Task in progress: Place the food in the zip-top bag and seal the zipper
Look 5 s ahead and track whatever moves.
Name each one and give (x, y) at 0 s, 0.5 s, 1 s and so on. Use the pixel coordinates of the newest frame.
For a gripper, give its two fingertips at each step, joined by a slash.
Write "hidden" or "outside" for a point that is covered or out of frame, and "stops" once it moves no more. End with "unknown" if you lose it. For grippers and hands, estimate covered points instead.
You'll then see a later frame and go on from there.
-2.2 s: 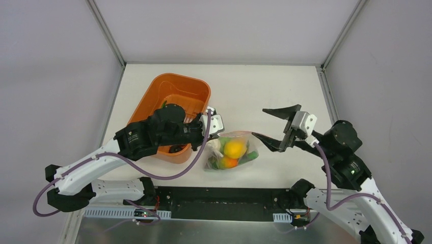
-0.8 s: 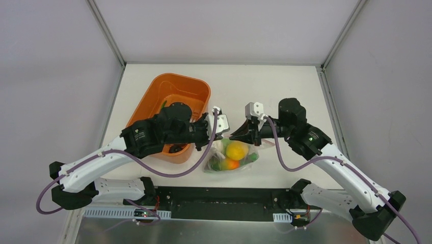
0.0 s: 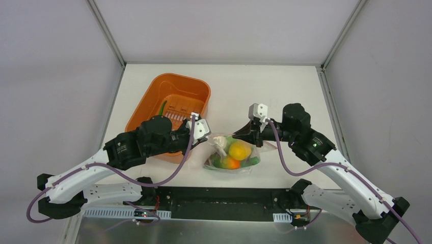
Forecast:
robot's left gripper: (207, 136)/(207, 137) (202, 129)/(210, 146) (214, 143)/(214, 144) (214, 145)/(215, 147) (220, 150)/(221, 151) (214, 143)/(215, 149) (202, 135)/(211, 153) (216, 142)/(216, 143) (213, 144)/(213, 144) (217, 144)/(217, 144) (220, 145)/(220, 145)
robot's right gripper: (233, 135)/(233, 135) (233, 138)/(233, 138) (237, 146)/(239, 134) (244, 154)/(248, 140) (241, 147)/(241, 147) (242, 149)/(242, 149) (243, 147)/(243, 147) (244, 146)/(244, 146) (244, 147)/(247, 140) (232, 137)/(235, 123) (219, 146)/(218, 133)

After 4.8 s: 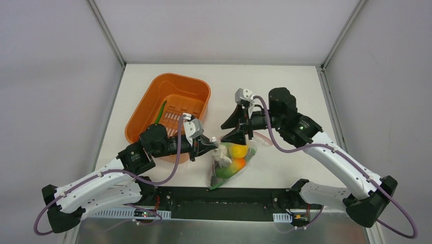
robot's left gripper: (219, 145)/(219, 145) (221, 145)/(221, 145) (220, 142)/(222, 148) (222, 143)/(222, 143) (210, 139)/(210, 140) (201, 137)/(201, 138) (187, 129)/(189, 130) (220, 111)/(225, 136) (229, 129)/(228, 150) (234, 138)/(235, 143) (227, 135)/(227, 135)
robot's right gripper: (221, 139)/(221, 128) (218, 146)/(216, 136) (215, 140)/(215, 140) (216, 139)/(216, 138) (226, 141)/(226, 141) (244, 143)/(244, 143) (255, 144)/(255, 144) (240, 140)/(240, 140) (240, 138)/(240, 138) (239, 135)/(240, 135) (244, 134)/(244, 133)

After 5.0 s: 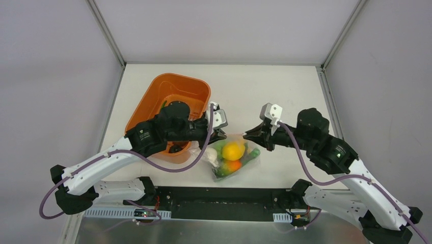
robot's left gripper: (227, 135)/(227, 135) (222, 134)/(222, 135) (221, 133)/(221, 133) (222, 135)/(222, 135) (222, 139)/(222, 139) (221, 139)/(221, 139) (220, 133)/(222, 141) (247, 119)/(249, 133) (255, 134)/(255, 138) stops
robot's right gripper: (245, 134)/(245, 133) (252, 134)/(252, 133) (255, 135)/(256, 134) (249, 139)/(255, 128) (244, 133)/(249, 126) (247, 132)/(249, 127) (246, 134)/(246, 134) (245, 137)/(245, 137) stops

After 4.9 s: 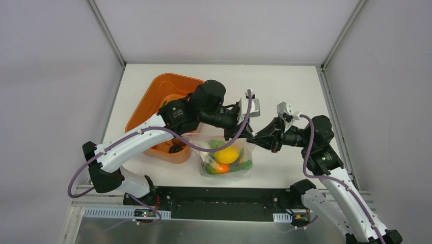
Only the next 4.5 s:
clear zip-top bag of food: (224, 155) (225, 155) (227, 157) (227, 156) (226, 154) (226, 154) (227, 159) (229, 165) stops
robot's left gripper: (255, 136)/(255, 136) (247, 136)/(247, 137) (226, 138)/(226, 138) (205, 137)/(205, 137) (189, 133)/(189, 133) (172, 122)/(188, 140) (178, 117)/(195, 135) (181, 118)/(197, 135) (179, 117)/(197, 131) (151, 109)/(173, 109)
robot's right gripper: (246, 139)/(246, 139) (247, 138)/(247, 138) (248, 138)/(248, 138) (249, 137)/(249, 137) (249, 136)/(249, 136) (251, 125)/(251, 125) (253, 90)/(253, 90) (252, 144)/(257, 131) (254, 122)/(267, 114) (273, 108)/(289, 115)

